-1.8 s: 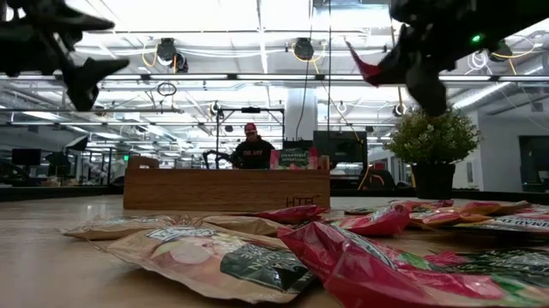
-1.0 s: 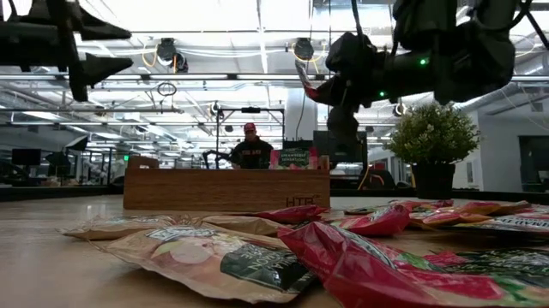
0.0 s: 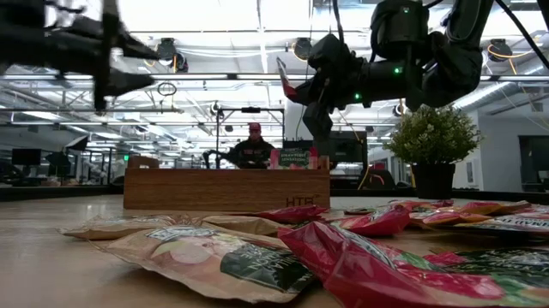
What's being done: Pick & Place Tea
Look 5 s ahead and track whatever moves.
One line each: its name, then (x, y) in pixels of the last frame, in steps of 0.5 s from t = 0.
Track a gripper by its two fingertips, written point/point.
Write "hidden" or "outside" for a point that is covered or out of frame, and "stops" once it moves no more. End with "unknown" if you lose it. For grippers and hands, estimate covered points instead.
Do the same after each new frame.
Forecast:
red strawberry tea packet: (286, 80) (277, 97) (276, 94) (276, 93) (262, 78) (251, 85) (273, 132) (291, 144) (293, 153) (291, 167) (289, 172)
robot's left gripper: (161, 78)/(168, 55) (255, 76)/(264, 51) (267, 94)/(278, 70) (272, 83)/(273, 82) (246, 57)/(246, 57) (244, 72)/(244, 72) (273, 125)/(273, 125) (291, 124)/(291, 124) (291, 145)/(291, 145) (288, 150)/(288, 150) (289, 150)/(288, 151)
robot's right gripper: (288, 97)/(288, 97) (283, 116)/(283, 116) (284, 109)/(284, 109) (284, 108)/(284, 108) (284, 109)/(285, 106) (309, 93)/(310, 93) (320, 105)/(321, 105) (322, 109)/(323, 109) stops

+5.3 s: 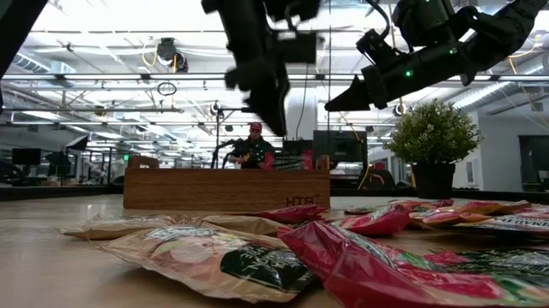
red strawberry tea packet: (420, 205) (420, 205) (420, 205) (420, 205) (420, 205) (420, 205) (420, 205) (420, 205) (420, 205) (417, 206) (403, 194)
robot's left gripper: (285, 133)/(284, 134) (289, 126)/(289, 126) (290, 177)/(290, 177) (290, 188)/(290, 188) (290, 198)/(290, 198) (291, 191)/(291, 192) (296, 158)/(296, 158) (277, 56)/(277, 54) (244, 45)/(244, 42) stops
robot's right gripper: (322, 109)/(323, 109) (322, 110)/(323, 110) (323, 112)/(324, 112) (323, 112)/(324, 112) (323, 112)/(324, 112) (323, 112)/(324, 112) (323, 112)/(324, 112) (340, 106)/(340, 106) (421, 168)/(405, 163) (436, 211)/(417, 202) (425, 207)/(424, 207)

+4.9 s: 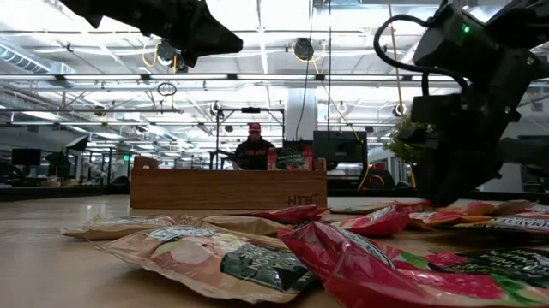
red strawberry tea packet: (415, 206) (355, 147) (305, 98) (300, 88) (298, 92) (287, 110) (283, 130) (288, 155) (291, 168) (290, 170) (288, 171)
robot's left gripper: (245, 47)/(245, 45) (245, 50)/(246, 46) (275, 75)/(281, 53) (285, 92)/(291, 75) (288, 76)/(288, 76) (266, 84)/(266, 84) (274, 125)/(274, 125) (274, 147)/(274, 147) (280, 159)/(280, 159) (282, 152)/(283, 153) (282, 152)/(283, 152)
robot's right gripper: (428, 210)/(425, 208) (359, 135)/(359, 135) (315, 107)/(315, 106) (310, 97)/(310, 97) (310, 98)/(310, 95) (317, 86)/(318, 84) (315, 92)/(316, 90) stops

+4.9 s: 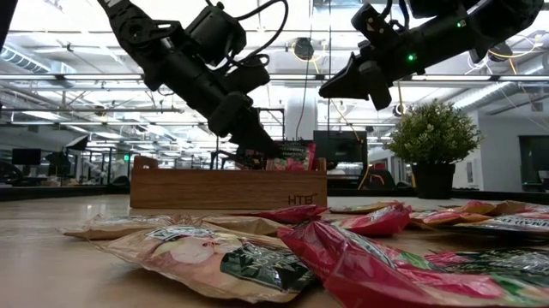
robot's left gripper: (282, 152)/(283, 152) (281, 152)/(282, 153) (280, 150)/(283, 153) (285, 140)/(289, 143) (278, 91)/(279, 91) (294, 138)/(294, 138) (289, 178)/(289, 178) (288, 180)/(288, 180) (286, 192)/(286, 192) (286, 174)/(286, 174) (286, 173)/(287, 174)

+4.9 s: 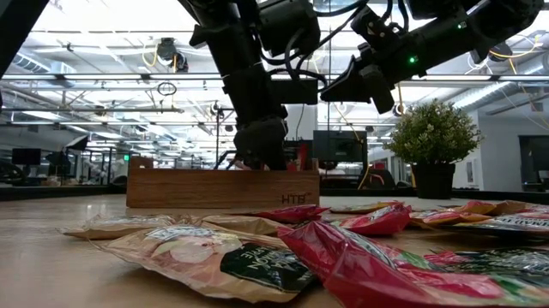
red strawberry tea packet: (530, 210) (530, 210) (530, 210) (530, 210) (530, 204) (530, 193) (525, 200) (528, 200) (528, 200) (490, 197) (455, 173)
orange Ahmad tea packet: (513, 225) (513, 225) (513, 225) (513, 225) (509, 226) (503, 227) (506, 226) (508, 226) (508, 226) (495, 229) (483, 233)
crinkled red tea packet: (371, 222) (371, 222) (371, 222) (371, 222) (371, 222) (371, 222) (371, 222) (371, 222) (371, 222) (382, 223) (390, 224)
robot's left gripper: (286, 172)/(286, 173) (288, 166)/(288, 168) (285, 62)/(285, 62) (225, 27)/(225, 23) (213, 15)/(213, 11) stops
robot's right gripper: (318, 99)/(318, 97) (318, 99)/(318, 97) (321, 97)/(321, 95) (383, 91)/(379, 90) outside/(535, 194) outside (506, 138)/(472, 152) outside/(519, 176) outside/(547, 210) outside/(521, 216) (492, 193)/(491, 193)

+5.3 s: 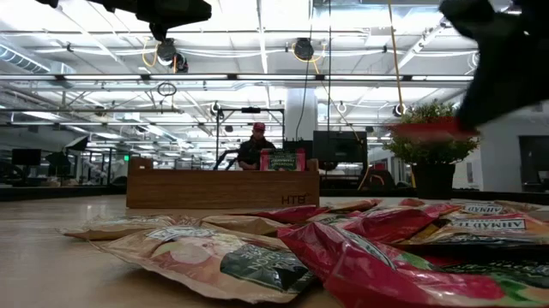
red strawberry tea packet: (431, 130) (338, 115) (286, 111) (274, 107) (271, 103) (268, 102) (264, 101) (271, 121) (287, 156) (284, 167) (281, 176)
robot's left gripper: (214, 13)/(214, 9) (214, 13)/(214, 9) (224, 23)/(225, 18) (257, 92)/(263, 71) (258, 92)/(264, 72) (261, 83)/(261, 82) (252, 75)/(252, 75) (263, 92)/(263, 92) (281, 132)/(281, 132) (273, 144)/(273, 144) (273, 142)/(274, 143)
robot's right gripper: (444, 131)/(444, 131) (331, 117)/(331, 117) (296, 132)/(296, 132) (284, 113)/(284, 113) (284, 112)/(284, 112) (281, 107)/(281, 107) (283, 111)/(283, 108) (333, 74)/(334, 73) (342, 81)/(342, 80) (342, 85)/(343, 85) (343, 87)/(343, 86)

